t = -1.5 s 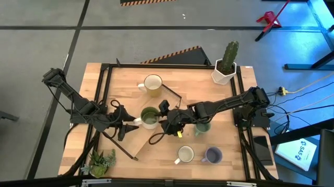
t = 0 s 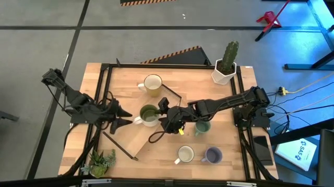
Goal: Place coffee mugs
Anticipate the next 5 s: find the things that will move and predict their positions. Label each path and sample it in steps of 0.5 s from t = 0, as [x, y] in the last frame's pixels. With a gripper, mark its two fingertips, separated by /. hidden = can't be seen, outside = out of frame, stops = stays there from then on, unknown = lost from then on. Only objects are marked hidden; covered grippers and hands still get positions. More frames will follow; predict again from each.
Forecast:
white mug with green interior: [149, 116] [150, 115] [151, 115] [151, 114] [151, 113] [153, 112] [154, 111] [155, 111] [160, 109] [162, 108] [162, 106]
robot's left gripper: [132, 116]/[133, 122] [134, 125]/[134, 125] [136, 120]/[136, 120] [141, 117]/[141, 117] [143, 115]/[143, 115] [144, 114]/[144, 114] [146, 114]/[146, 114] [147, 115]/[147, 115] [152, 114]/[152, 114] [154, 109]/[154, 109] [154, 107]/[154, 107]
robot's right gripper: [158, 119]/[155, 113] [158, 119]/[155, 113] [158, 119]/[155, 113] [156, 120]/[153, 113] [152, 118]/[152, 118] [155, 110]/[155, 110] [158, 107]/[158, 107] [159, 106]/[159, 106] [157, 109]/[157, 109] [158, 119]/[158, 119] [163, 116]/[163, 116]

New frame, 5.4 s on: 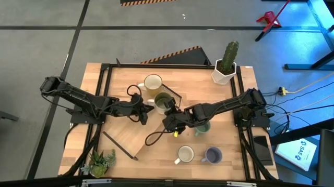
robot's left gripper: [154, 108]/[154, 108] [154, 113]/[154, 113] [146, 102]/[146, 102] [149, 99]/[149, 99] [149, 97]/[149, 97] [143, 97]/[143, 97] [146, 104]/[146, 104] [147, 102]/[147, 102] [149, 100]/[149, 100] [152, 101]/[152, 101] [149, 100]/[149, 100]
robot's right gripper: [165, 112]/[165, 112] [168, 111]/[168, 111] [172, 109]/[172, 109] [173, 109]/[173, 109] [169, 109]/[169, 109] [166, 111]/[166, 111] [166, 111]/[166, 111] [166, 110]/[166, 110] [166, 109]/[166, 109] [166, 109]/[166, 109] [161, 114]/[161, 114]

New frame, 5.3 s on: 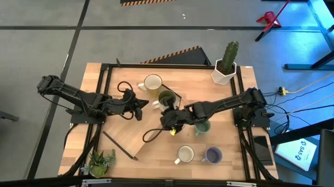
teal mug: [202, 126] [202, 126] [202, 126] [202, 126] [202, 126] [202, 126] [202, 126] [202, 125] [200, 124] [188, 120] [165, 118]
robot's left gripper: [149, 101]/[149, 101] [149, 101]/[149, 101] [149, 101]/[149, 101] [152, 116]/[152, 116] [139, 124]/[138, 125] [143, 131]/[139, 136] [145, 129]/[142, 134] [145, 126]/[143, 132] [146, 124]/[143, 129] [146, 122]/[143, 127] [142, 116]/[140, 121]
robot's right gripper: [162, 112]/[162, 112] [163, 110]/[163, 110] [165, 107]/[165, 107] [178, 103]/[177, 103] [201, 125]/[200, 120] [205, 137]/[202, 128] [204, 135]/[202, 128] [204, 132]/[204, 131] [204, 131]/[204, 131] [193, 124]/[193, 124] [169, 127]/[169, 127]

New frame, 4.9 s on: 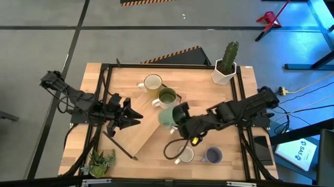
teal mug: [168, 118] [155, 118] [156, 117] [156, 119] [156, 118] [155, 116] [153, 116] [152, 115] [151, 114] [146, 110] [141, 106]
robot's left gripper: [143, 117]/[141, 122] [138, 112]/[136, 117] stops
robot's right gripper: [174, 125]/[174, 125] [160, 125]/[160, 125] [161, 124]/[161, 124] [161, 127]/[160, 127] [160, 127]/[160, 126] [155, 124]/[154, 121] [151, 125]/[149, 121] [156, 124]/[155, 121] [160, 123]/[160, 123] [153, 115]/[153, 115] [149, 109]/[149, 109]

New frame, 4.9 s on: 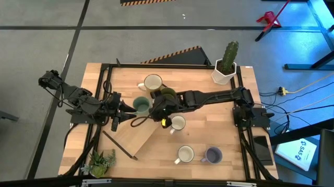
white mug with blue pattern: [177, 124] [177, 124] hidden hidden hidden [177, 124] [178, 124] [179, 124] [179, 123] [168, 121] [158, 122]
robot's left gripper: [137, 111]/[137, 116] [136, 114]/[136, 118] [140, 125]/[140, 130] [137, 119]/[138, 124] [138, 111]/[139, 116] [137, 109]/[139, 114] [138, 124]/[138, 129] [138, 118]/[138, 123] [138, 118]/[138, 122] [134, 114]/[134, 118] [133, 112]/[133, 117]
robot's right gripper: [150, 110]/[150, 110] [156, 113]/[156, 113] [170, 124]/[170, 122] [171, 127]/[170, 124] [173, 127]/[172, 124] [176, 132]/[174, 128] [183, 134]/[178, 127] [181, 130]/[181, 129] [182, 129]/[182, 129] [173, 126]/[173, 126] [161, 129]/[161, 129]

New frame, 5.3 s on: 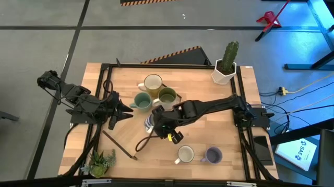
white mug with blue pattern: [152, 123] [152, 123] [148, 121] [145, 119] [144, 119] [138, 121] [133, 124] stops
robot's left gripper: [134, 111]/[134, 116] [134, 110]/[134, 115] [134, 110]/[134, 115] [134, 110]/[134, 115] [134, 110]/[134, 115] [133, 112]/[133, 116] [133, 114]/[133, 118] [134, 115]/[135, 119] [133, 119]/[133, 124] [132, 112]/[132, 117] [131, 107]/[132, 112]
robot's right gripper: [159, 129]/[159, 129] [158, 129]/[158, 128] [151, 128]/[149, 123] [147, 125]/[144, 120] [160, 117]/[160, 112] [149, 123]/[148, 118] [147, 121]/[145, 116] [149, 120]/[147, 115] [149, 121]/[147, 116] [148, 127]/[146, 122] [145, 135]/[144, 135]

